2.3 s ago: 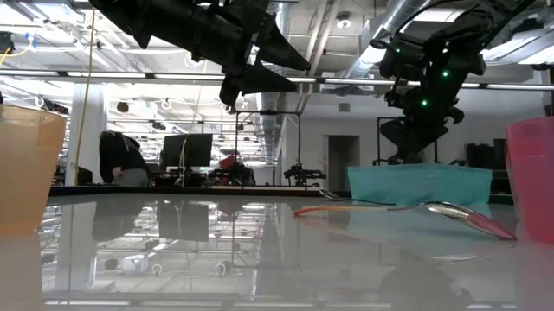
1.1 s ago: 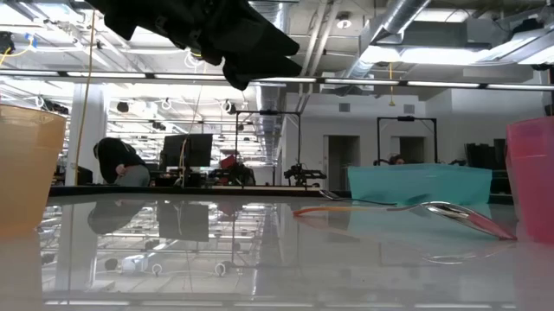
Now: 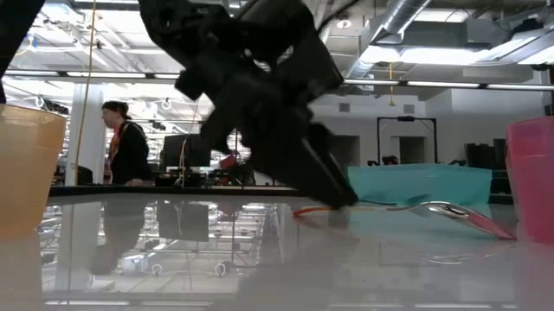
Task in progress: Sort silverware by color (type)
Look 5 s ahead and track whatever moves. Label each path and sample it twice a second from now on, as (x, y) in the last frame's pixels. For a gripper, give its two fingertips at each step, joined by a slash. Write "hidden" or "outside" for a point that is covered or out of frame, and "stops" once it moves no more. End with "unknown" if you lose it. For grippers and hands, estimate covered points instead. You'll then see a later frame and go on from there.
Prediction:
orange-handled spoon: (409, 210) (397, 208) (379, 181) (349, 115) (295, 57) (239, 13) (244, 5) (260, 3) (275, 3) (283, 3) (290, 4)
robot's left gripper: (354, 197)/(342, 198) (354, 230)/(350, 234) (355, 229)/(355, 229) (333, 159)/(333, 159) (298, 44)/(298, 44) (248, 7)/(248, 6) outside outside outside outside outside
robot's right gripper: outside outside outside outside outside outside outside/(364, 7) outside outside outside outside

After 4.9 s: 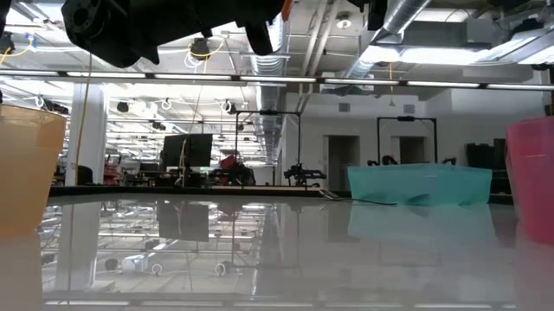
orange-handled spoon: (289, 3) (296, 4) (321, 9) (419, 30) (518, 50) hidden hidden hidden hidden hidden hidden
robot's left gripper: outside outside outside (327, 43)/(329, 20) (326, 50)/(329, 27) (325, 60)/(329, 37) (325, 61)/(328, 38) (324, 63)/(328, 41) (325, 62)/(328, 38) (330, 51)/(334, 26) (328, 54)/(332, 29)
robot's right gripper: outside outside outside outside (477, 54)/(477, 56) outside outside outside outside (449, 48)/(450, 61) (370, 139)/(370, 139)

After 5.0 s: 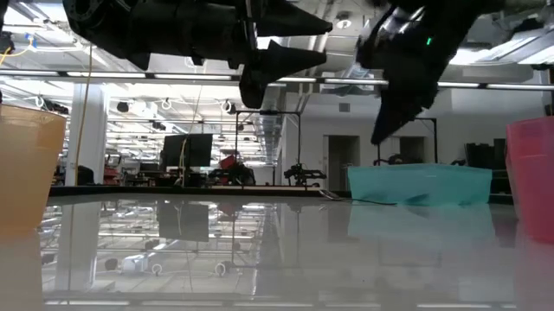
dark-handled fork: (356, 200) (356, 200) (356, 200) (356, 200) (356, 200) (356, 200) (356, 200) (352, 199) (344, 198) (338, 198) (338, 198)
robot's left gripper: (328, 54)/(332, 29) (280, 77)/(285, 60) (262, 75)/(268, 62) (257, 85)/(262, 73) (255, 87)/(262, 76) (253, 89)/(260, 79) (253, 90)/(259, 80) (252, 90)/(259, 81) (252, 91)/(259, 81) (248, 96)/(256, 86) (247, 98)/(254, 88)
robot's right gripper: (370, 139)/(370, 139) (375, 180)/(375, 179) (371, 188)/(371, 188) (362, 203)/(362, 203) (358, 196)/(358, 196) (365, 193)/(365, 193) (367, 201)/(367, 201) (361, 207)/(361, 207) (350, 208)/(349, 207) (339, 155)/(343, 151) (328, 189)/(344, 182)

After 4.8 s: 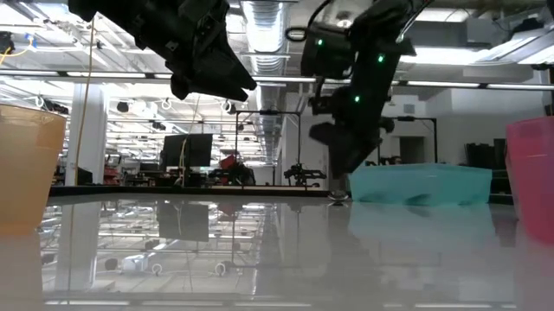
dark-handled fork: (338, 198) (338, 198) (337, 198) (336, 200) (334, 201) (334, 203) (333, 204) (330, 205) stops
robot's left gripper: (247, 98)/(254, 88) (247, 98)/(254, 88) (247, 97)/(254, 88) (248, 85)/(255, 75) (225, 51)/(230, 39) (191, 40)/(195, 28) (167, 36)/(160, 15) (150, 32)/(137, 9) outside (125, 31)/(106, 10) (125, 52)/(106, 33)
robot's right gripper: (333, 176)/(347, 169) (327, 193)/(344, 187) (323, 194)/(342, 190) (327, 206)/(340, 203) (333, 211)/(334, 211) (335, 217)/(336, 217) (330, 217)/(330, 217) (327, 217)/(327, 217) stops

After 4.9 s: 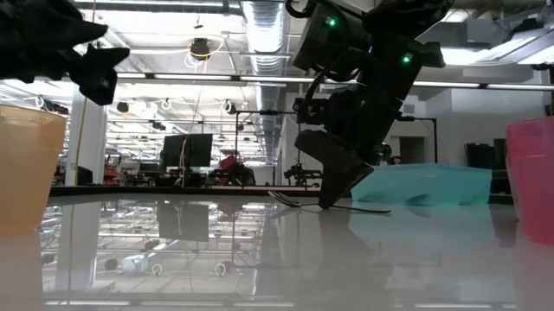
dark-handled fork: (328, 205) (326, 205) (318, 205) (309, 205) (242, 168) (197, 78) (134, 41) (71, 5) hidden hidden hidden
robot's left gripper: (128, 55)/(110, 36) (139, 63)/(125, 49) (151, 76)/(145, 64) (152, 74)/(148, 62) (152, 76)/(148, 64) (152, 86)/(148, 75) stops
robot's right gripper: (323, 217)/(324, 217) (322, 217)/(323, 216) (314, 214)/(314, 213) (304, 209)/(304, 209) (247, 169)/(248, 169) (194, 82)/(194, 82) (151, 4)/(151, 4) outside outside outside outside

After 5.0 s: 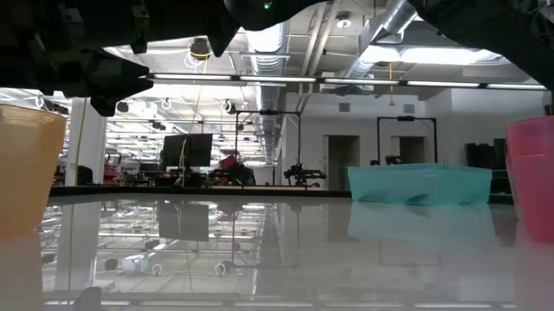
robot's right gripper: outside outside outside outside outside outside (464, 5)/(453, 17) (445, 48)/(436, 57) (438, 64)/(432, 71) (438, 73)/(431, 79) (438, 81)/(431, 86)

